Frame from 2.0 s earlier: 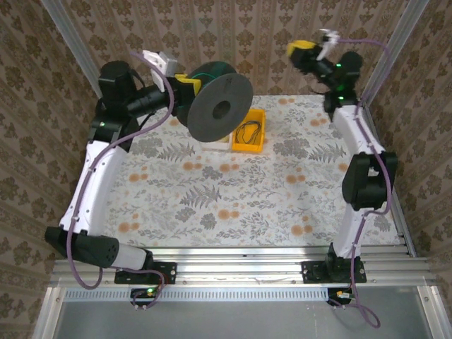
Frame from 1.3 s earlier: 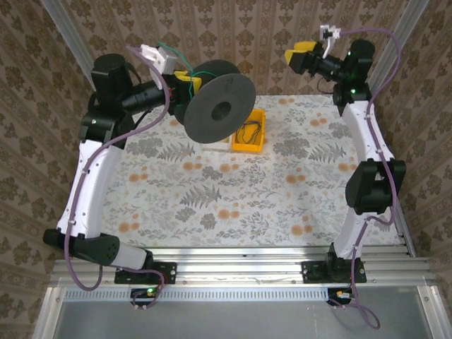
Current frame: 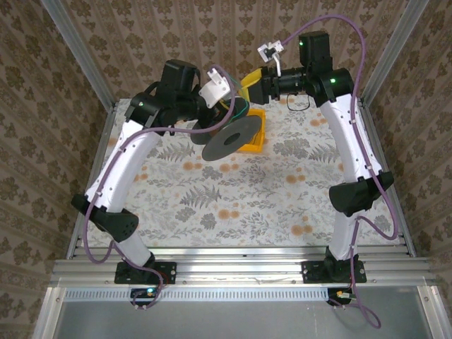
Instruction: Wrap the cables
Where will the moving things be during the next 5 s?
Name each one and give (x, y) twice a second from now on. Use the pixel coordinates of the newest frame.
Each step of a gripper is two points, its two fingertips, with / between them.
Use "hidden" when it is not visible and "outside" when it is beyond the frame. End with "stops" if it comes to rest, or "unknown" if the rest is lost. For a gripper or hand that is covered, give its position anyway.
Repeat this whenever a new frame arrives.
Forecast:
dark grey spool: (225, 131) (225, 134) (225, 132) (225, 132) (222, 127) (217, 116) (200, 90) (183, 65) (182, 57) (194, 67) (200, 71)
thin green cable: (237, 107) (237, 109) (237, 108) (237, 108) (235, 103) (227, 97) (196, 88) (165, 80) (166, 86) (177, 93) (182, 97)
robot's left gripper: (226, 108)/(227, 110) (225, 111)/(226, 113) (226, 111)/(227, 113) (226, 109)/(227, 110) (230, 113)/(231, 115) (206, 95)/(207, 96) (199, 74)/(200, 74) (164, 58)/(166, 58) (154, 47)/(155, 47) (169, 57)/(170, 57) (176, 58)/(178, 58)
robot's right gripper: (240, 92)/(242, 84) (249, 83)/(251, 74) (240, 95)/(241, 86) (241, 92)/(241, 92) (262, 75)/(263, 74) (260, 95)/(260, 95) (254, 97)/(254, 97) (257, 114)/(257, 113) (249, 112)/(249, 112) (215, 144)/(224, 116) (193, 157)/(198, 132)

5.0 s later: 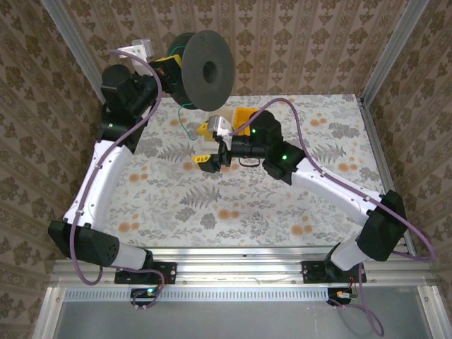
dark grey spool: (200, 71) (201, 72) (208, 89) (215, 105) (216, 112) (209, 102) (209, 93) (208, 84) (210, 76) (214, 76) (216, 74)
thin green cable: (182, 97) (182, 98) (191, 94) (202, 90) (218, 86) (216, 78) (210, 78) (203, 79) (200, 78) (203, 78) (206, 75)
robot's left gripper: (176, 58)/(177, 58) (176, 59)/(178, 59) (177, 63)/(179, 63) (201, 86)/(203, 87) (206, 95)/(208, 96) (190, 81)/(191, 82) (182, 56)/(183, 57) (179, 56)/(180, 56) (189, 62)/(191, 62) (194, 61)/(196, 62) (195, 60)/(197, 61)
robot's right gripper: (193, 157)/(198, 133) (189, 149)/(192, 137) (185, 139)/(185, 138) (195, 100)/(195, 99) (258, 48)/(258, 47) (267, 67)/(267, 67) (241, 109)/(241, 108) (207, 124)/(207, 124) (198, 128)/(198, 128) (201, 127)/(201, 127) (204, 132)/(209, 124)

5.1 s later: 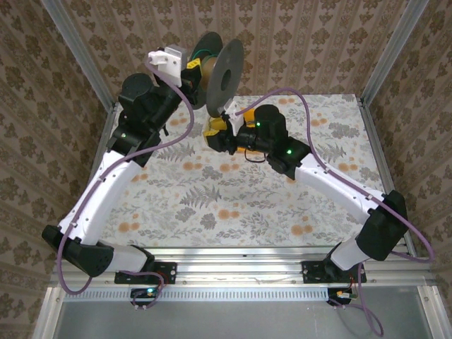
dark grey spool: (216, 74) (218, 86) (220, 97) (222, 99) (224, 95) (229, 99) (238, 97) (239, 128) (234, 170) (234, 178) (234, 178)
thin green cable: (206, 75) (203, 78) (200, 80) (197, 81) (193, 80) (194, 84) (206, 88) (217, 130) (214, 181) (212, 189) (212, 189)
robot's left gripper: (196, 61)/(198, 61) (197, 69)/(199, 70) (193, 80)/(194, 81) (204, 89)/(205, 89) (200, 79)/(201, 80) (204, 84)/(205, 84) (201, 88)/(205, 89) (145, 105)/(171, 105) (140, 120)/(167, 120) (140, 125)/(167, 125) (125, 129)/(153, 128)
robot's right gripper: (204, 133)/(211, 124) (210, 134)/(218, 124) (252, 121)/(270, 102) (260, 120)/(273, 111) (251, 133)/(253, 131) (242, 123)/(242, 119) (240, 119)/(240, 118) (256, 128)/(256, 129) (246, 173)/(246, 174) (247, 182)/(250, 187) (273, 151)/(291, 148)

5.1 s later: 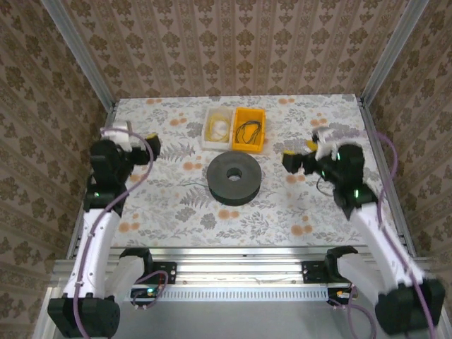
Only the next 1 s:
robot's left gripper: (124, 138)/(153, 136) (126, 181)/(151, 176) (131, 166)/(156, 164)
robot's right gripper: (284, 152)/(305, 144) (301, 172)/(325, 170) (300, 158)/(324, 157)

